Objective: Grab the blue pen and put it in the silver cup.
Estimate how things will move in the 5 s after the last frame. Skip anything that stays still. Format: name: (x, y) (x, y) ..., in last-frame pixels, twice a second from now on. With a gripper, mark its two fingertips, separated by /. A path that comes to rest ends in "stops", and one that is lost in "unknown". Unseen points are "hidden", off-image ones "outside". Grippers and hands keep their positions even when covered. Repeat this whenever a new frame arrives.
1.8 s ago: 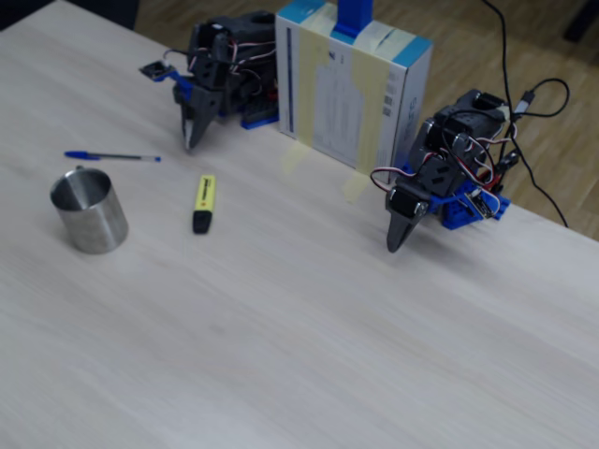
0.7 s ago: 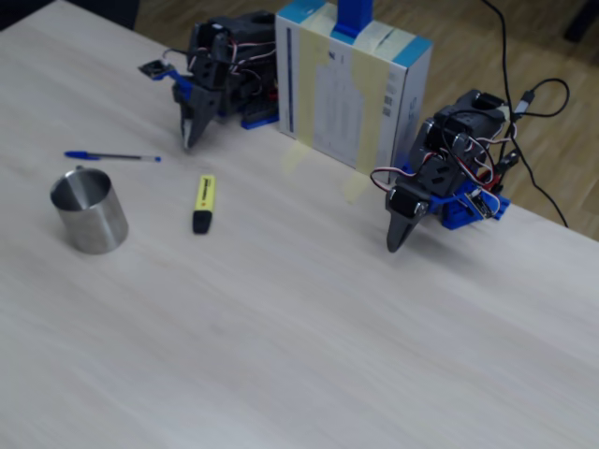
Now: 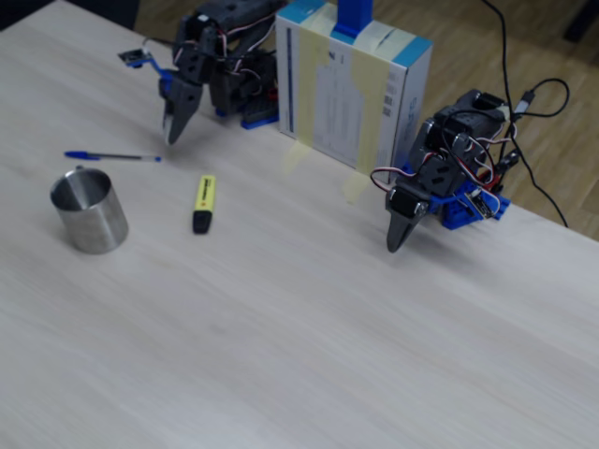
blue pen: (112, 156) (112, 156) (112, 156) (112, 156) (112, 156) (113, 155) (113, 155) (113, 154) (113, 154) (113, 157) (90, 147)
gripper: (168, 146)/(163, 144) (145, 137)/(140, 134) (121, 133)/(110, 126) (117, 144)/(107, 137) (117, 153)/(107, 146) (131, 161)/(121, 156) (122, 167)/(112, 162) (121, 165)/(113, 160) (122, 165)/(117, 161) (123, 164)/(121, 163) (106, 154)/(104, 153)

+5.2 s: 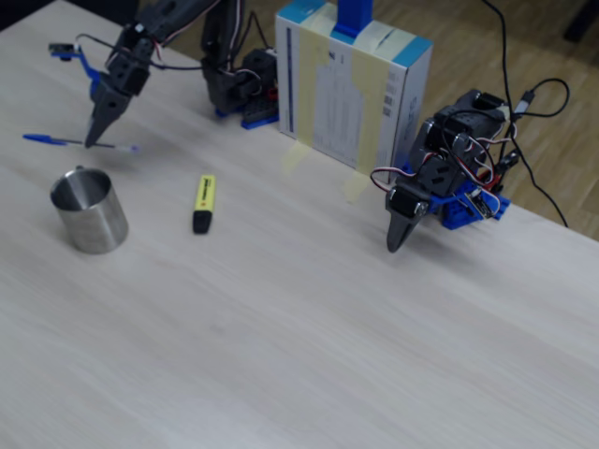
blue pen: (81, 143) (39, 112) (44, 102) (56, 87) (64, 82) (56, 111) (53, 134) (53, 154) (56, 155) (58, 154) (61, 184)
silver cup: (90, 210) (90, 210) (90, 210) (90, 210) (90, 210) (90, 210) (90, 210) (90, 210) (84, 197) stops
gripper: (86, 149)/(84, 148) (35, 117)/(34, 115) (45, 111)/(43, 109) (61, 99)/(60, 96) (64, 97)/(62, 94) (53, 125)/(52, 122) (53, 151)/(51, 148) (53, 166)/(51, 163) (62, 171)/(60, 169) (65, 171)/(63, 169) (66, 165)/(61, 158)

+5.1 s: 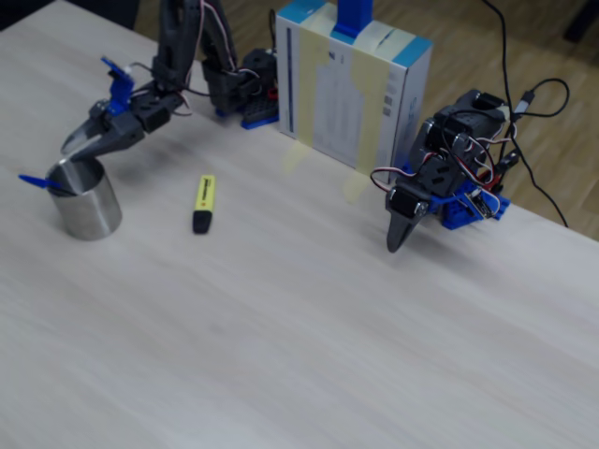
gripper: (64, 162)/(59, 155) (48, 127)/(44, 119) (45, 97)/(41, 88) (57, 75)/(57, 74) (82, 79)/(82, 78) (102, 101)/(102, 101) (136, 130)/(136, 130) (169, 147)/(169, 147) (187, 148)/(186, 148) stops

